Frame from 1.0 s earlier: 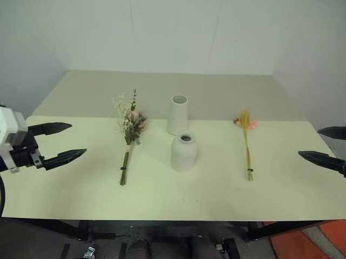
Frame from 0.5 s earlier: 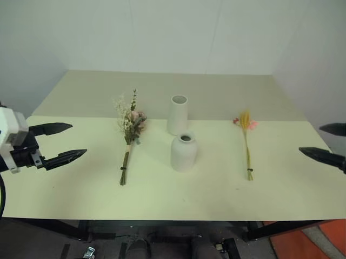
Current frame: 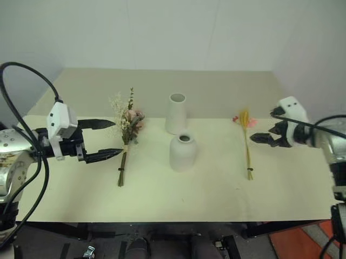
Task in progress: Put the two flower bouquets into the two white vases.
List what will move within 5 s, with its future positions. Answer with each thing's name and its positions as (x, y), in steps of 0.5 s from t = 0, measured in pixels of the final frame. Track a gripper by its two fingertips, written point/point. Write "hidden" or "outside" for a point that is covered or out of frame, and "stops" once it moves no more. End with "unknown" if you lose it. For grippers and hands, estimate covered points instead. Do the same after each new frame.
yellow wheat bouquet: (247, 141) (247, 141) (240, 127) (224, 75) (202, 56) (181, 37) (187, 42) (199, 43) (196, 47) (156, 51) (158, 60)
pink rose bouquet: (126, 134) (126, 134) (124, 135) (120, 136) (118, 136) (116, 137) (116, 137) (116, 137) (115, 137) (111, 138) (117, 136)
left gripper: (116, 124)/(123, 150) (122, 125)/(130, 152) (123, 127)/(131, 153) (117, 127)/(127, 153) (111, 131)/(123, 157) (106, 135)/(118, 161) (98, 139)/(111, 165) (91, 141)/(106, 169) (92, 142)/(106, 170) (94, 143)/(109, 171) (105, 149)/(115, 163)
right gripper: (268, 131)/(250, 138) (251, 135)/(233, 142) (241, 127)/(237, 129) (227, 81)/(224, 83) (205, 57)/(202, 58) (183, 32)/(180, 32) (188, 42)/(184, 42) (197, 45)/(194, 46) (192, 56)/(189, 57) (156, 55)/(152, 55) (184, 67)/(175, 73)

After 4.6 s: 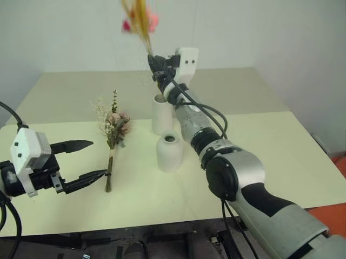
yellow wheat bouquet: (150, 52) (160, 63) (170, 71) (173, 71) (177, 71) (183, 72) (184, 72) (184, 72) (184, 72) (183, 72) (180, 72)
pink rose bouquet: (112, 138) (118, 136) (125, 134) (126, 129) (127, 125) (114, 36) (171, 36) (198, 49) (200, 67) (198, 85) (192, 97)
left gripper: (94, 143)/(108, 170) (108, 150)/(117, 161) (120, 152)/(125, 150) (122, 144)/(127, 143) (123, 136)/(129, 136) (126, 43)/(130, 41) (180, 47)/(184, 47) (205, 69)/(208, 70) (207, 88)/(210, 89) (198, 105)/(202, 111) (178, 112)/(185, 131)
right gripper: (151, 56)/(148, 55) (192, 70)/(181, 78) (235, 91)/(221, 108) (254, 107)/(241, 126) (274, 124)/(262, 145) (287, 138)/(274, 161) (294, 146)/(276, 167) (298, 146)/(277, 166) (297, 141)/(276, 161) (295, 139)/(274, 160) (294, 138)/(272, 159)

